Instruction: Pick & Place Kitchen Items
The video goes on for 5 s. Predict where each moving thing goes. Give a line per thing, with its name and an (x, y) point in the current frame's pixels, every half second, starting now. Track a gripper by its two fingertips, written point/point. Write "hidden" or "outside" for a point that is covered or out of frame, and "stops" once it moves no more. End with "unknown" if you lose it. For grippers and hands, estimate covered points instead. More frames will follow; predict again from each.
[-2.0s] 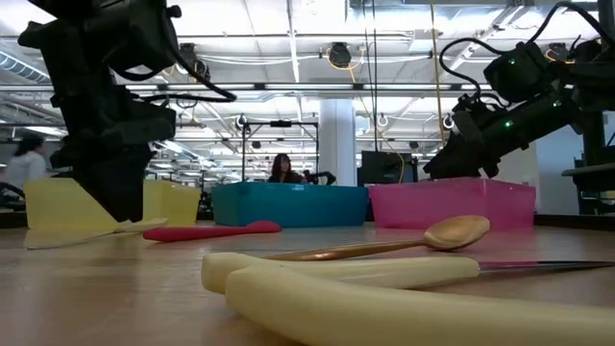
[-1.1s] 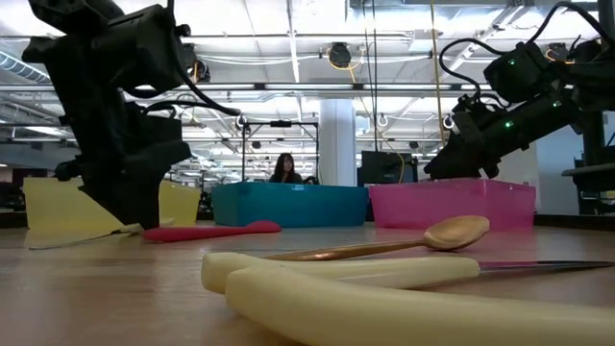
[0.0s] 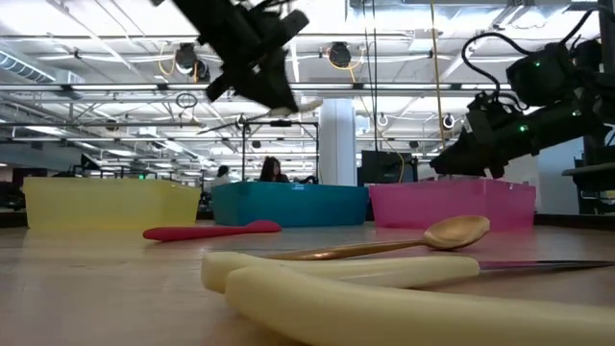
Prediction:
cream-handled knife: (262, 115) (277, 120) hidden hidden hidden hidden hidden hidden hidden hidden hidden
robot's left gripper: (290, 115)/(295, 112) (306, 119)/(311, 117) (306, 185)/(310, 185) (301, 206)/(306, 207) (305, 195)/(315, 195) (343, 122)/(352, 114) (355, 63)/(362, 34) (307, 10)/outside (276, 50)/(271, 9) (235, 113)/(225, 105) (241, 113)/(229, 110)
robot's right gripper: (438, 171)/(444, 176) (436, 166)/(441, 172) (436, 164)/(440, 170) (436, 165)/(440, 170) (436, 165)/(440, 170) (437, 167)/(441, 172) (437, 167)/(441, 172) (434, 96)/(426, 108) outside/(404, 6) outside (374, 60)/(336, 101)

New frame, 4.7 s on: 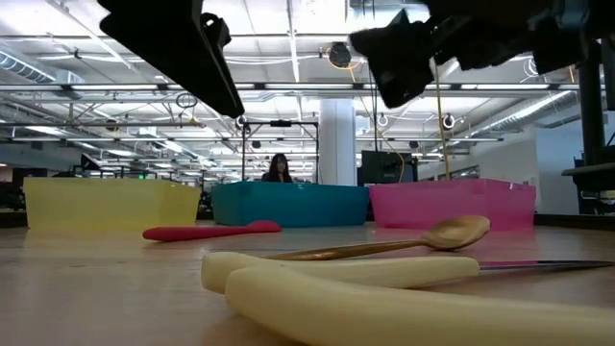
cream-handled knife: (404, 271) (404, 271) (397, 269) (387, 266) (383, 260) (375, 204) (351, 137) (313, 126) (301, 144) hidden hidden
robot's left gripper: (239, 113)/(227, 108) (250, 108)/(243, 106) (256, 103)/(262, 92) (280, 72)/(291, 51) (278, 71)/(289, 49) (276, 72)/(290, 47) (284, 70)/(298, 54) (257, 26)/(267, 13) stops
robot's right gripper: outside/(350, 39) (372, 90)/(338, 125) (412, 117)/(369, 146) (431, 249)/(382, 252) (381, 255)/(375, 255) (369, 155)/(364, 158) (333, 141)/(332, 141) (307, 125)/(307, 126) (305, 137)/(306, 138) (291, 179)/(292, 179) (298, 187)/(300, 188)

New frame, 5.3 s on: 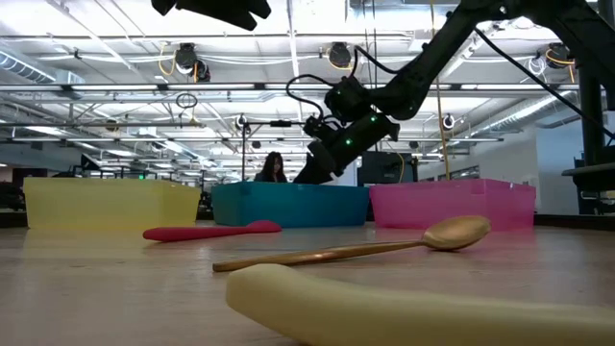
cream-handled knife: (428, 315) (428, 315) (428, 315) (428, 315) (428, 315) (428, 315) (428, 315) (427, 315) (426, 311) (428, 241) (417, 182)
robot's left gripper: (257, 25)/(269, 14) (257, 26)/(268, 14) (255, 28)/(266, 17) (254, 27)/(265, 15) (255, 25)/(266, 13) (256, 26)/(268, 9) (256, 26)/(267, 9) (249, 19)/outside (244, 13)/outside (244, 13)/outside (244, 16)/(246, 0)
robot's right gripper: (296, 186)/(300, 187) (291, 181)/(296, 181) (289, 143)/(292, 144) (330, 147)/(325, 148) (419, 117)/(397, 136) (500, 71)/(446, 114) (574, 71)/(434, 152) (536, 204)/(453, 220) (547, 308)/(454, 289) (470, 317)/(451, 308) (411, 178)/(403, 177)

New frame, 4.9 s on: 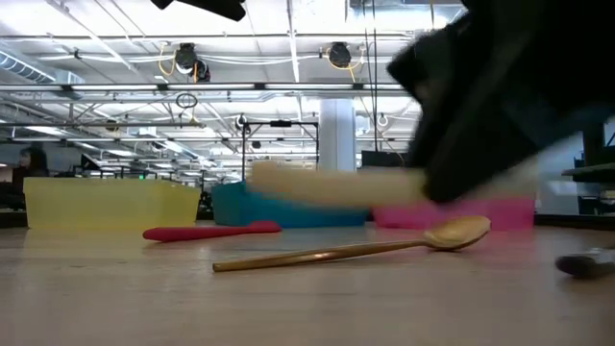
cream-handled knife: (430, 185) (363, 167) (328, 166) (299, 144) (293, 147) hidden hidden hidden hidden hidden hidden
robot's left gripper: (244, 14)/outside (205, 54)/(212, 51) (187, 53)/(195, 48) (188, 53)/(196, 48) (201, 63)/(209, 63) (212, 76)/(221, 79) (219, 81)/(228, 85) (213, 92)/(223, 93) (197, 103)/(208, 99) (168, 88)/(183, 77) (131, 74)/(149, 56)
robot's right gripper: (415, 183)/(405, 183) (347, 170)/(343, 167) (313, 171)/(310, 167) (280, 145)/(280, 142) (278, 131)/(278, 131) (283, 161)/(284, 162) (303, 183)/(304, 183) (295, 178)/(296, 179) (277, 164)/(279, 162) (254, 136)/(253, 134) (236, 110)/(232, 108)

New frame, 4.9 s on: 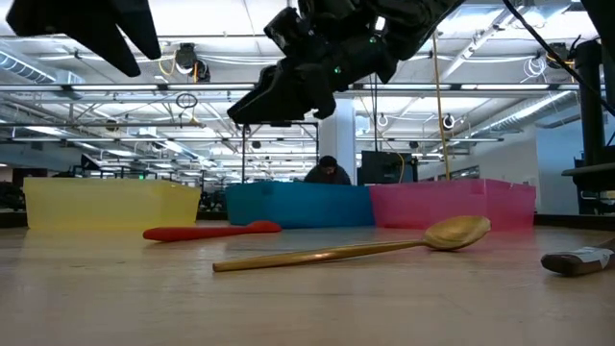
green plastic spoon: hidden hidden hidden hidden hidden hidden hidden hidden (40, 192) (63, 161) (108, 130)
robot's left gripper: (139, 76)/(156, 60) (33, 88)/(61, 70) outside outside outside outside outside outside outside (94, 154)/(97, 153) (133, 124)/(136, 124)
robot's right gripper: (239, 115)/(235, 112) (231, 102)/(228, 100) (231, 102)/(228, 100) (231, 102)/(228, 100) (231, 102)/(229, 101) (231, 102)/(229, 101) (231, 102)/(229, 101) (231, 102)/(229, 101) (231, 101)/(229, 102) (227, 94)/(225, 96) (220, 79)/(216, 83)

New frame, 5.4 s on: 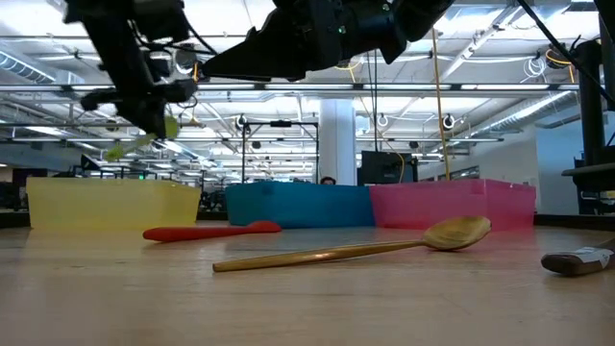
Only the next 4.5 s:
green plastic spoon: (141, 140) (160, 183) hidden hidden hidden hidden hidden hidden hidden hidden
robot's left gripper: (160, 139)/(164, 139) (157, 190)/(160, 191) (149, 204)/(159, 207) (151, 201)/(164, 204) (187, 164)/(198, 163) (216, 135)/(226, 132) (224, 160)/(234, 157) (212, 220)/(223, 222) (205, 246)/(217, 248) (193, 255)/(198, 257)
robot's right gripper: (214, 64)/(210, 70) (216, 69)/(212, 74) (222, 81)/(218, 88) (226, 87)/(222, 95) (226, 88)/(221, 95) (248, 105)/(235, 113) (340, 139)/(318, 154) (399, 193)/(374, 205) (375, 181)/(352, 192) (368, 175)/(345, 187)

